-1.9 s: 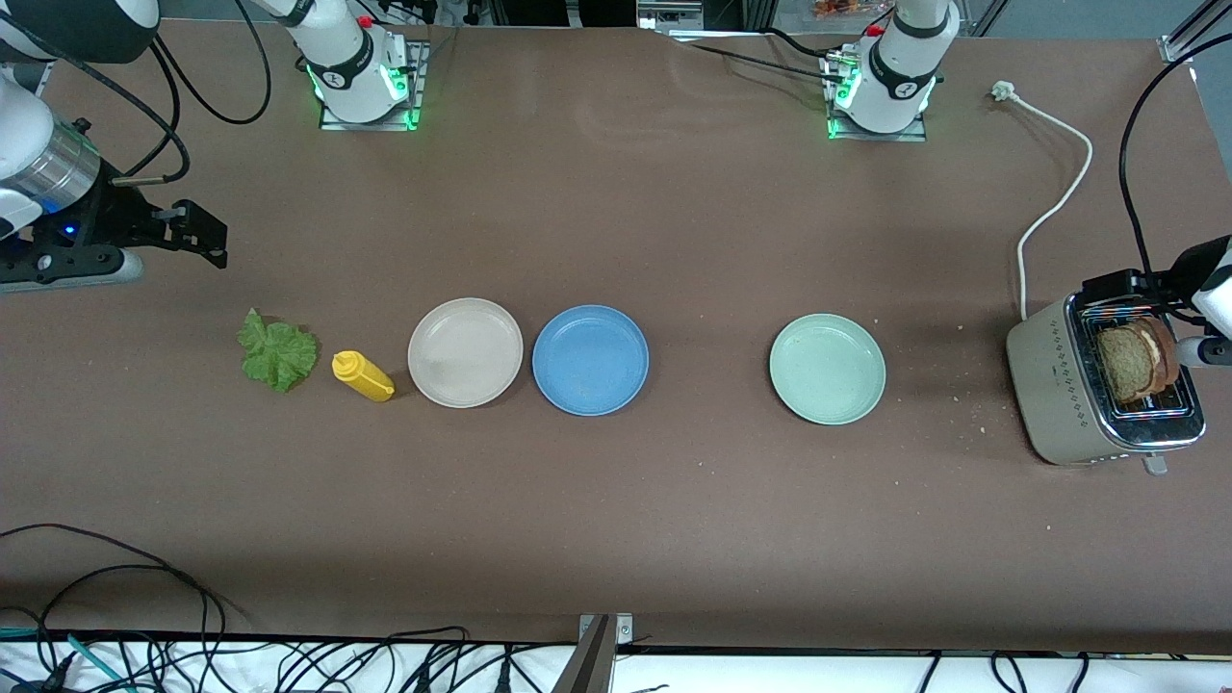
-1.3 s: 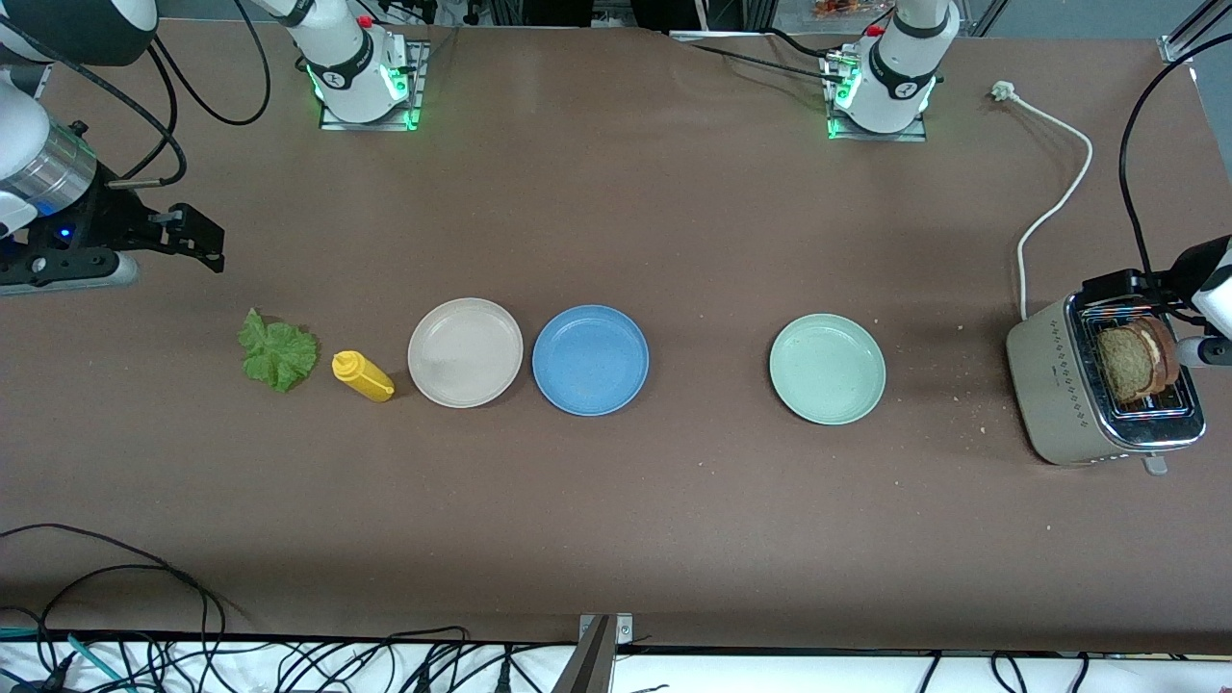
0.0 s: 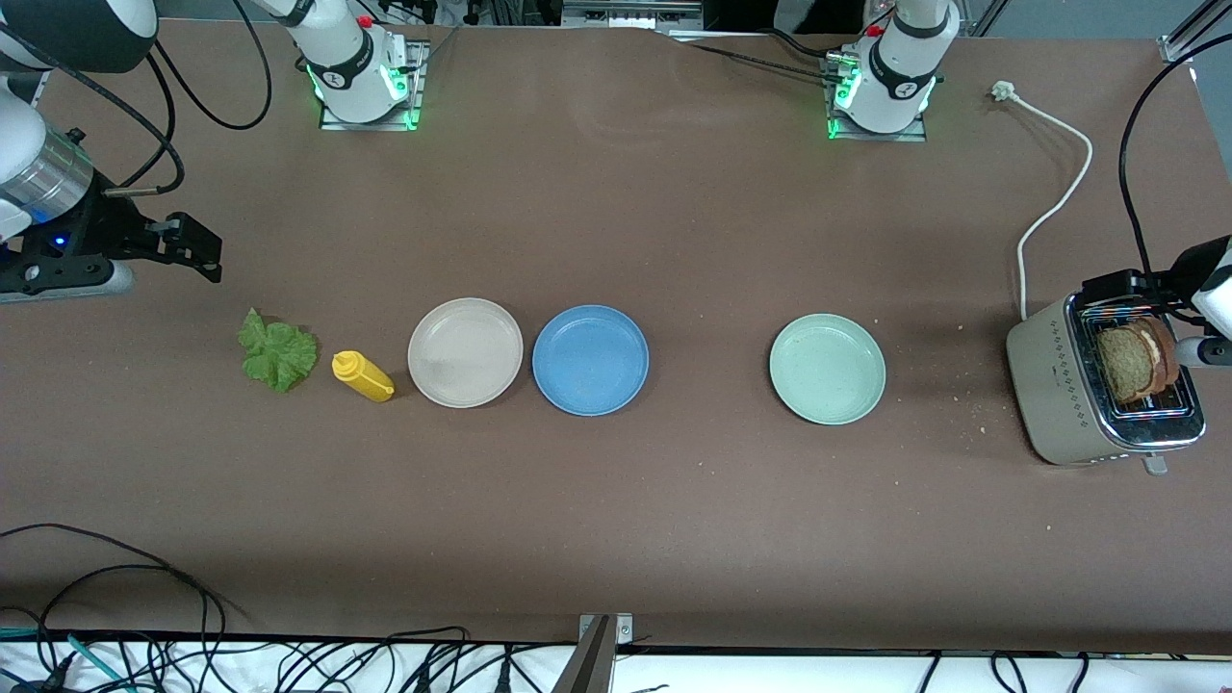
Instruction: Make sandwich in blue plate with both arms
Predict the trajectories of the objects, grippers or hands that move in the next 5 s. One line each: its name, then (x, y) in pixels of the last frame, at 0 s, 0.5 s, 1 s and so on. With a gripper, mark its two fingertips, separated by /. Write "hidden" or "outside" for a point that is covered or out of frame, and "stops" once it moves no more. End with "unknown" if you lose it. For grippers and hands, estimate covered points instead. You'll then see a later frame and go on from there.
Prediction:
robot's left gripper: (1084, 297)/(1156, 300) (1084, 297)/(1156, 300) (1084, 297)/(1156, 300) (1084, 297)/(1156, 300) (1081, 299)/(1153, 301) (1081, 299)/(1152, 302) (1095, 301)/(1166, 301) (1133, 329)/(1202, 324) (1125, 347)/(1193, 343) (1115, 350)/(1179, 346) (1107, 351)/(1166, 348)

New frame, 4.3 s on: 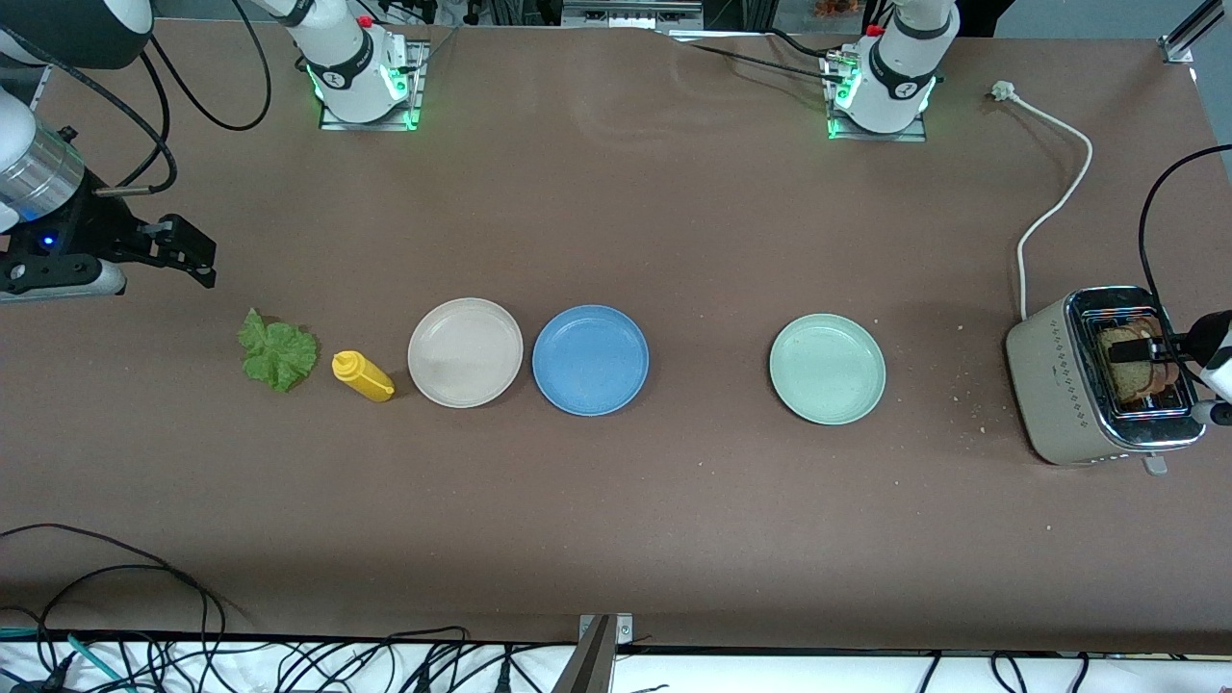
brown bread slice: (1126, 364) (1125, 363) (1124, 363) (1122, 362) (1127, 360) (1139, 341) (1103, 301) (939, 315) (776, 330) (634, 345) (579, 358)
robot's left gripper: (1120, 349)/(1188, 345) (1109, 351)/(1170, 348) (1111, 350)/(1163, 347) (1129, 347)/(1139, 347) (1138, 345)/(1148, 344) (1174, 318)/(1181, 318) (1128, 276)/(1135, 275) (971, 265)/(976, 264) (782, 299)/(787, 296) (634, 319)/(639, 316) (576, 331)/(580, 328)

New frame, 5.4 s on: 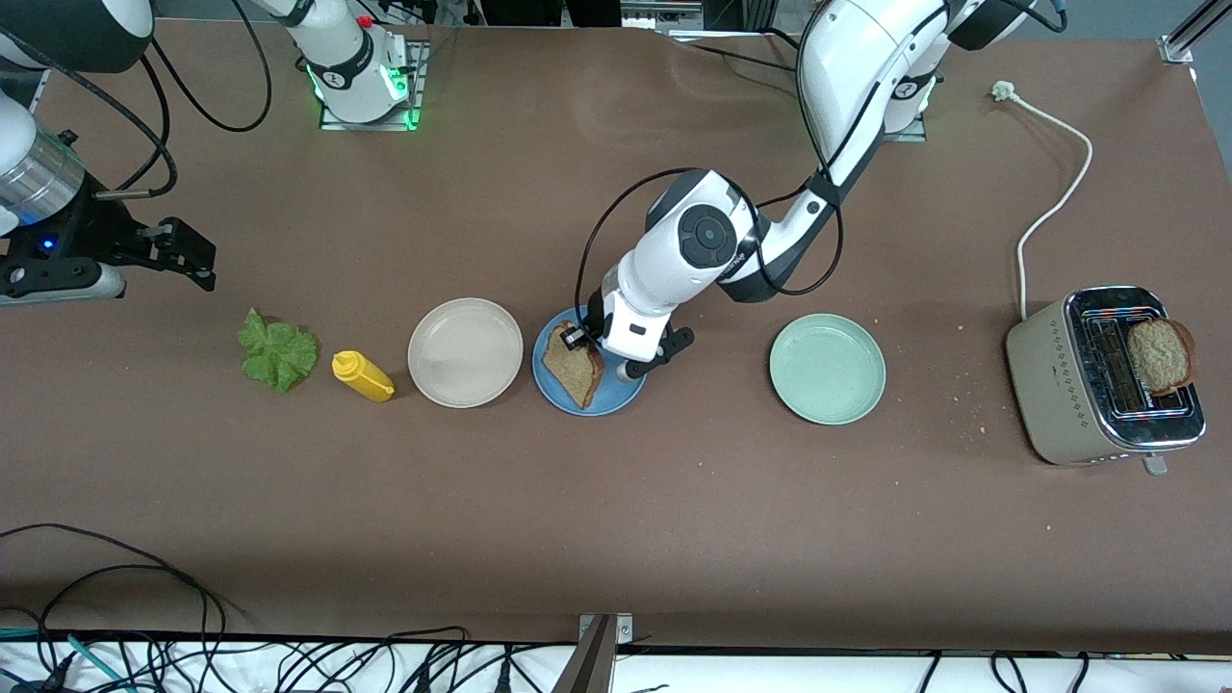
blue plate: (591, 360) (591, 360) (583, 361) (571, 370) stops
robot's left gripper: (574, 338)/(578, 335) (573, 337)/(577, 335) (574, 336)/(578, 334) (585, 337)/(589, 334) (588, 335)/(593, 332) (576, 344)/(608, 324) (619, 352)/(662, 321) (771, 353)/(822, 316) (927, 359)/(984, 328) (999, 349)/(1064, 336) (1021, 343)/(1088, 338)

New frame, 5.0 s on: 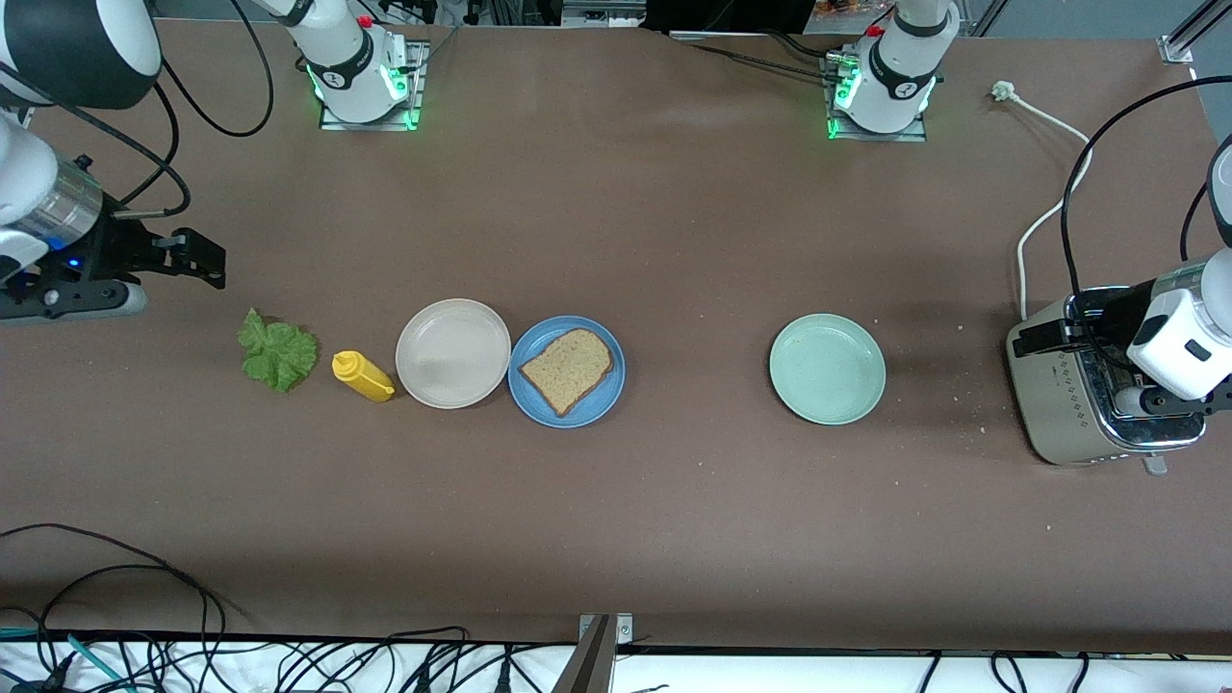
green lettuce leaf: (277, 352) (277, 352) (277, 352) (277, 352) (277, 352) (277, 352) (279, 350) (270, 348) (267, 327) (292, 303) (382, 297)
robot's left gripper: (1021, 343)/(1088, 338) (1029, 343)/(1096, 338) (1030, 341)/(1098, 337) (1041, 342)/(1109, 336) (1050, 341)/(1117, 336) (1048, 339)/(1116, 335) (1045, 337)/(1112, 333) (1045, 336)/(1112, 333) (1038, 332)/(1106, 329) stops
robot's right gripper: (141, 291)/(219, 283) (164, 341)/(232, 329) (193, 385)/(254, 370) (217, 395)/(271, 380) (244, 376)/(293, 361) (244, 373)/(292, 356) (261, 369)/(282, 361) (260, 365)/(264, 364) (252, 346)/(255, 345) (274, 322)/(278, 321) (365, 314)/(369, 313)

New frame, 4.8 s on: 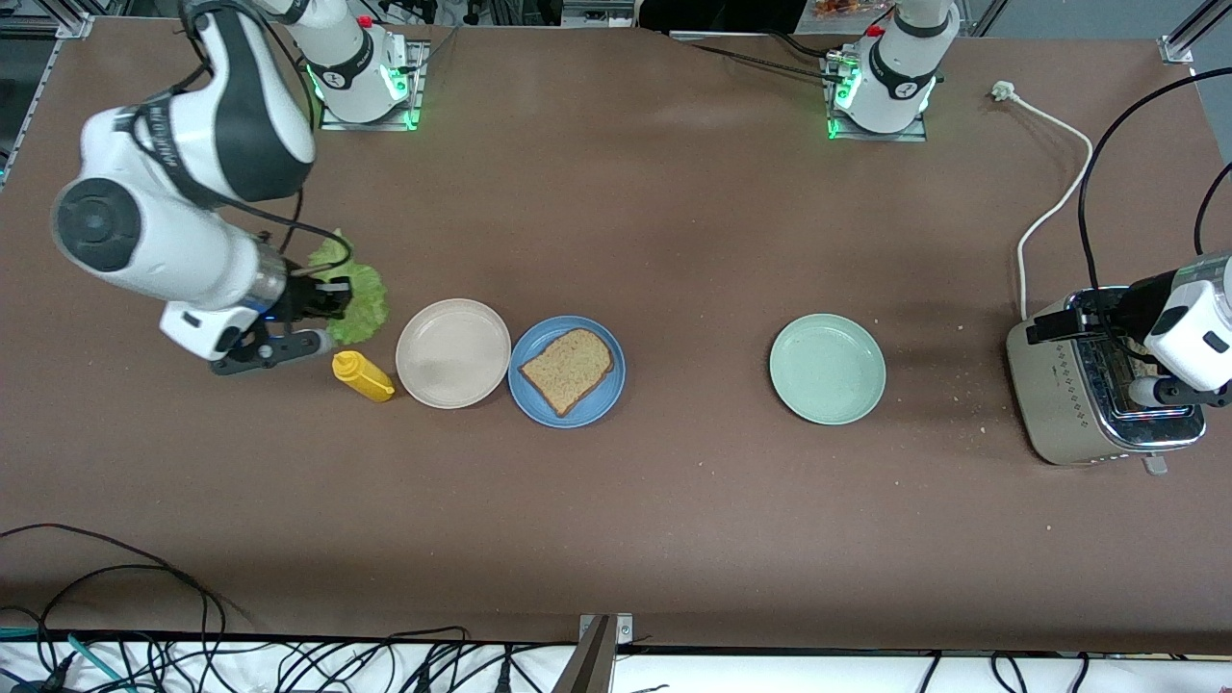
green lettuce leaf: (346, 295) (455, 304) (493, 328) (531, 352) (566, 374) (564, 377) stops
robot's left gripper: (1035, 330)/(1102, 327) (1035, 325)/(1102, 322) (1037, 325)/(1105, 322) (1038, 325)/(1105, 322) (1036, 325)/(1104, 322) (1037, 325)/(1104, 322) (1038, 325)/(1105, 322) (1038, 325)/(1105, 322) (1038, 325)/(1105, 322) (1045, 325)/(1111, 321) (1083, 323)/(1150, 318)
robot's right gripper: (336, 314)/(340, 313) (446, 326)/(449, 326) (512, 363)/(516, 364) (539, 383)/(542, 383) (549, 386)/(553, 387) (537, 385)/(563, 391) (523, 383)/(574, 395) (510, 378)/(564, 388) (463, 372)/(521, 377) (446, 367)/(505, 367) (390, 376)/(449, 367)

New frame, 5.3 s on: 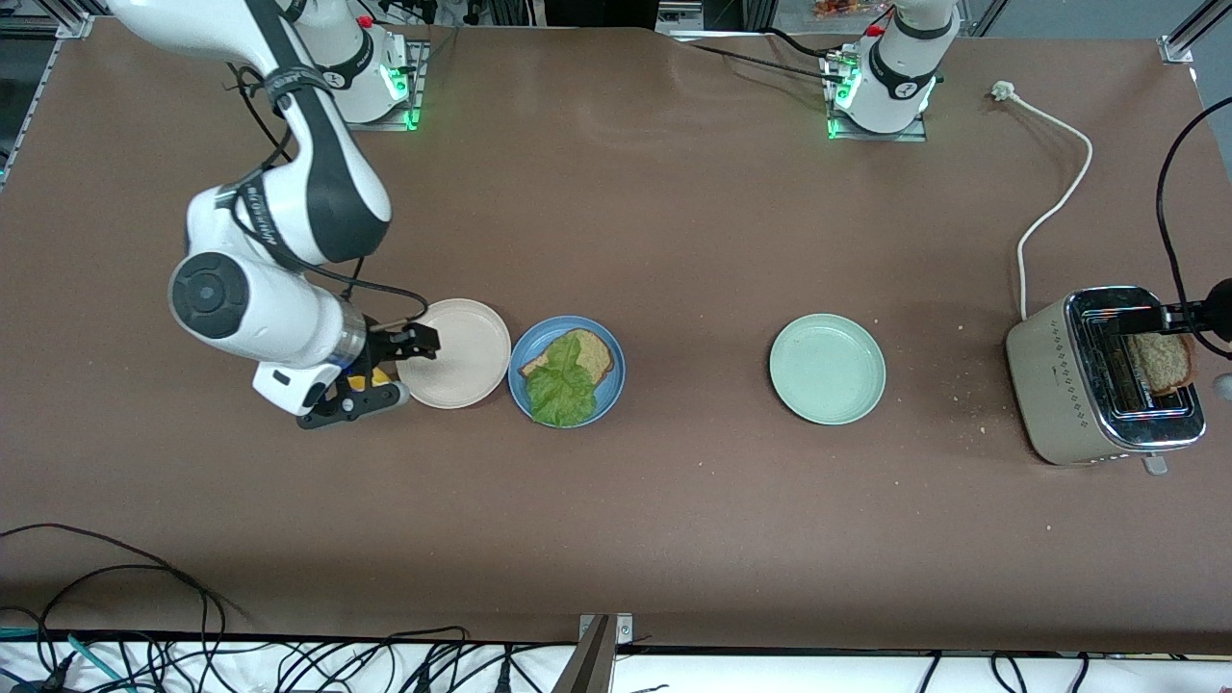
brown bread slice: (1159, 356) (1159, 356) (1159, 356) (1159, 356) (1159, 356) (1159, 356) (1157, 356) (1152, 354) (1165, 346) (1190, 304) (1184, 248)
yellow mustard bottle: (362, 375) (362, 375) (362, 375) (362, 375) (362, 375) (362, 375) (362, 375) (362, 375) (363, 379) (366, 396) (366, 408)
robot's left gripper: (1119, 321)/(1188, 316) (1159, 317)/(1224, 309) (1159, 333)/(1223, 325) (1151, 351)/(1211, 342) (1150, 356)/(1209, 347) (1149, 356)/(1209, 347) (1149, 356)/(1189, 350) (1161, 353)/(1169, 352) (1186, 342)/(1194, 341) outside (1224, 228)/(1230, 228)
robot's right gripper: (369, 369)/(427, 352) (315, 367)/(364, 334) (280, 369)/(313, 322) (261, 369)/(278, 316) (264, 364)/(264, 310) (297, 374)/(290, 320) (334, 389)/(328, 338) (360, 399)/(355, 348) (373, 407)/(371, 363) (381, 402)/(381, 385) (371, 407)/(371, 396)

